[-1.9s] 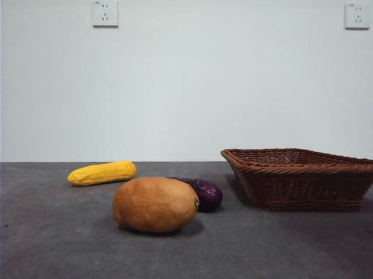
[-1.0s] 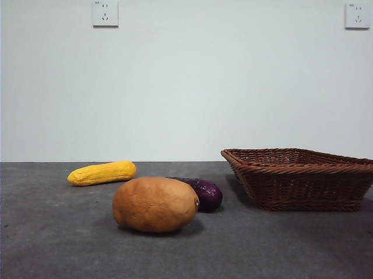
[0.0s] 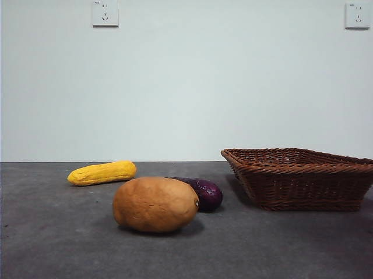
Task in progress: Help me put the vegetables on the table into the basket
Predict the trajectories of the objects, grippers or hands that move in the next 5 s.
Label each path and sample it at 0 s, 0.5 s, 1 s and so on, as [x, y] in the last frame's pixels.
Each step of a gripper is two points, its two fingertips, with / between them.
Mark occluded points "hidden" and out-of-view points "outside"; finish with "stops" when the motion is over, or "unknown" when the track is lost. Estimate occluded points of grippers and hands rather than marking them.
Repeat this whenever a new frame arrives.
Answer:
brown wicker basket: [300, 178] [300, 178] [300, 178] [300, 178] [300, 178] [300, 178] [298, 171] [303, 127] [301, 125] [301, 123] [262, 127]
yellow corn cob: [102, 173] [102, 173] [102, 173] [102, 173] [102, 173] [102, 173] [102, 173] [102, 173] [102, 173] [121, 147] [185, 87]
left gripper: outside outside outside [4, 95]/[9, 91] [31, 98]/[35, 95] [51, 110]/[56, 107] [59, 126]/[83, 119] [96, 133]/[127, 137] [90, 169]/[118, 178] [108, 148]/[130, 152] [168, 89]/[199, 88]
right gripper: outside outside outside outside [315, 133]/[367, 153] [331, 161]/[347, 162] [327, 153]/[334, 151] [330, 109]/[337, 107] [330, 107]/[337, 105] [330, 105]/[336, 103] [287, 103]/[293, 101]

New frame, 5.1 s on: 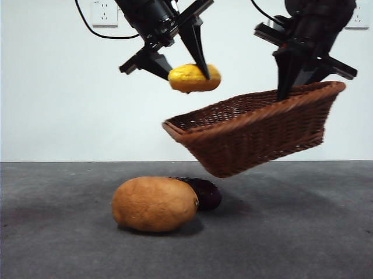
brown wicker basket: [256, 128] [241, 111] [265, 113] [310, 117] [316, 116] [315, 115] [315, 115] [313, 114] [304, 121] [266, 121] [248, 119]
yellow corn cob: [194, 78] [191, 105] hidden hidden hidden hidden hidden hidden [251, 128] hidden hidden
brown potato: [155, 205] [155, 205] [155, 205] [155, 205] [155, 205] [155, 205] [155, 205] [126, 210] [187, 64] [220, 66] [242, 105]
left gripper: [177, 81]/[209, 79] [160, 90]/[212, 74] [137, 79]/[175, 55] [121, 99]/[133, 92] [136, 134]/[138, 128] [149, 183]/[154, 167] [160, 215]/[160, 196] [140, 214]/[142, 199] [170, 65]/[209, 43] [197, 70]/[244, 50] [211, 95]/[266, 62]
right gripper: [280, 103]/[287, 101] [274, 89]/[280, 87] [293, 92]/[299, 90] [335, 100]/[341, 97] [342, 98]/[348, 96] [340, 97]/[347, 95] [341, 98]/[347, 95] [339, 97]/[345, 94] [330, 100]/[336, 98] [293, 96]/[300, 94] [275, 95]/[281, 93]

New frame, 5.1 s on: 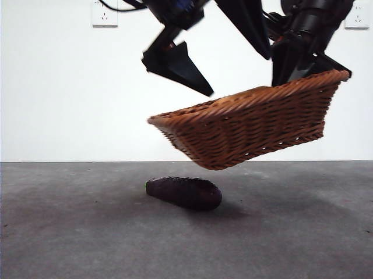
brown wicker basket: [249, 119] [331, 126] [334, 126] [334, 127] [334, 127] [333, 127] [333, 127] [330, 125] [263, 100] [248, 89] [269, 111]
yellow corn cob: hidden hidden [276, 129] [275, 129] [275, 129] [274, 129] [274, 129] hidden hidden hidden [220, 115]
brown potato: [245, 108] [305, 118] [307, 119] [308, 119] [309, 119] [310, 120] [310, 120] [308, 118] hidden hidden [252, 109]
purple eggplant: [184, 194] [184, 194] [184, 194] [184, 194] [184, 194] [182, 193] [173, 189] [167, 94] [212, 55] hidden hidden
left gripper: [212, 95]/[268, 59] [133, 80]/[164, 79] [143, 150]/[154, 153] [154, 172]/[173, 150] [163, 201]/[182, 177] [170, 204]/[185, 186] [174, 201]/[179, 186] [184, 96]/[178, 89] [204, 54]/[238, 48] [195, 59]/[252, 36] outside
right gripper: [276, 95]/[282, 93] [357, 102]/[363, 100] [360, 103]/[366, 101] [359, 103]/[365, 101] [359, 104]/[365, 101] [359, 104]/[365, 102] [359, 104]/[365, 102] [356, 101]/[362, 99] [296, 79]/[303, 78] [284, 69]/[290, 67] [295, 91]/[302, 89]

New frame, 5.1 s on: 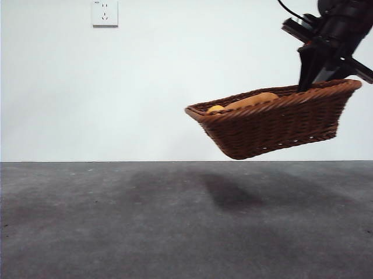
brown wicker basket: [275, 118] [292, 154] [294, 175] [294, 180] stops
yellow corn cob: [220, 115] [239, 148] [244, 164] stops
brown potato: [252, 109] [271, 146] [276, 168] [279, 171] stops
right gripper: [299, 97]/[305, 95] [316, 134]/[322, 132] [320, 160]/[332, 158] [324, 167]/[345, 166] outside outside outside outside outside outside outside

